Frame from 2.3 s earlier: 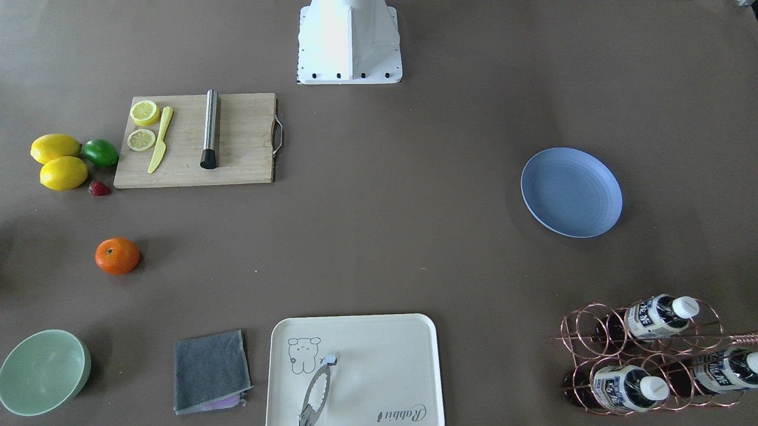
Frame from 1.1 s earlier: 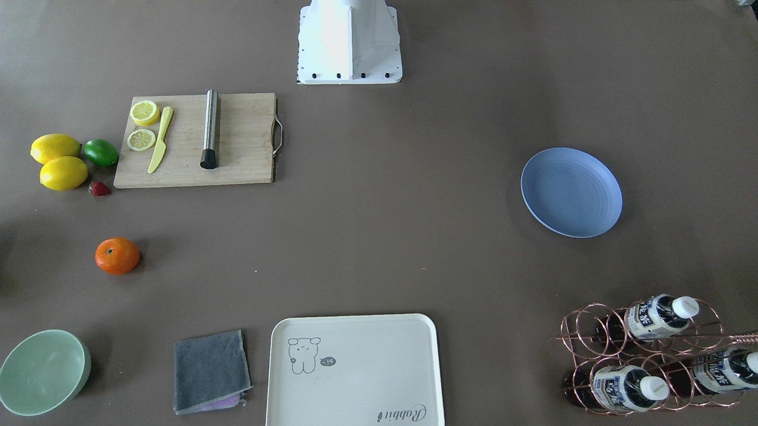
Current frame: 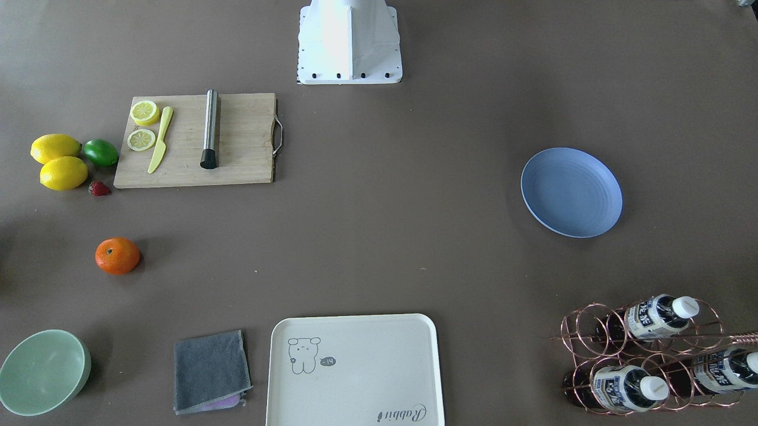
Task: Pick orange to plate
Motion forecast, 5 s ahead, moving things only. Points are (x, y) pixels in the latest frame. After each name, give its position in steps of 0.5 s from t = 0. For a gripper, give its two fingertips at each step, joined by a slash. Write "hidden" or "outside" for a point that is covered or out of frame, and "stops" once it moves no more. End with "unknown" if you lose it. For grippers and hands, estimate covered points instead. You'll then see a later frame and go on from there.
blue plate: (571, 192) (571, 192) (571, 192) (564, 193) (550, 196) (521, 202) (432, 218) (372, 214) (350, 210) stops
robot's left gripper: outside outside/(732, 152) (687, 185)/(653, 177) (626, 197)/(597, 190) (604, 198)/(595, 196) (575, 207)/(574, 206) (481, 220)/(480, 219) (407, 215)/(406, 214) (400, 211)/(399, 211) (405, 207)/(395, 205) (492, 201)/(456, 194)
robot's right gripper: outside outside (2, 183)/outside (16, 183)/outside (16, 184)/outside (17, 184)/outside (17, 183)/outside (17, 183)/outside (18, 184)/outside (21, 184)/outside (41, 211)/outside

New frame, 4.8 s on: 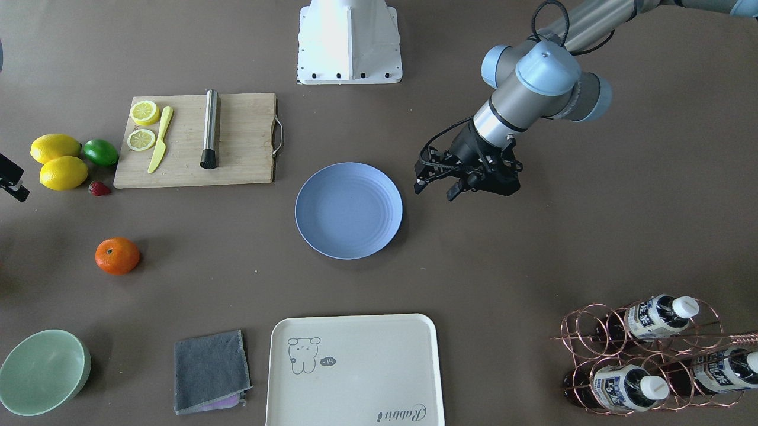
orange: (117, 256) (117, 256) (117, 256) (117, 256) (129, 254) (149, 252) (168, 249) (244, 230) (332, 208) (345, 202) (346, 201)
robot's left gripper: (444, 199)/(416, 193) (606, 204)/(566, 196) (757, 193)/(712, 185) outside/(726, 182) outside/(727, 181) outside/(729, 180) outside/(732, 176) outside/(733, 175) outside/(733, 172) outside/(733, 169) outside/(739, 154)
robot's right gripper: (30, 196)/outside (81, 237)/(31, 238) (141, 252)/(94, 250) (143, 260)/(98, 259) (142, 258)/(97, 258) (147, 256)/(107, 255) (205, 249)/(172, 246) (312, 226)/(279, 218) (354, 211)/(323, 203) (367, 204)/(333, 197) (365, 213)/(324, 205)

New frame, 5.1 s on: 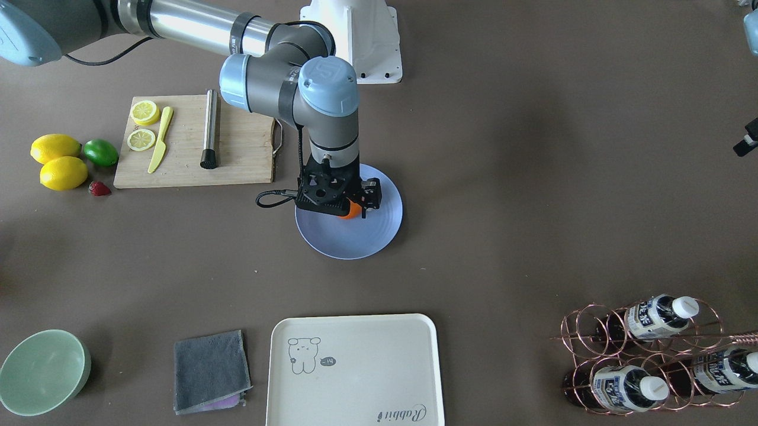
robot's left gripper: outside/(746, 151) outside outside stops
robot's right gripper: (357, 218)/(314, 211) (271, 234)/(224, 231) (90, 240)/(33, 245) outside outside outside outside outside outside outside outside

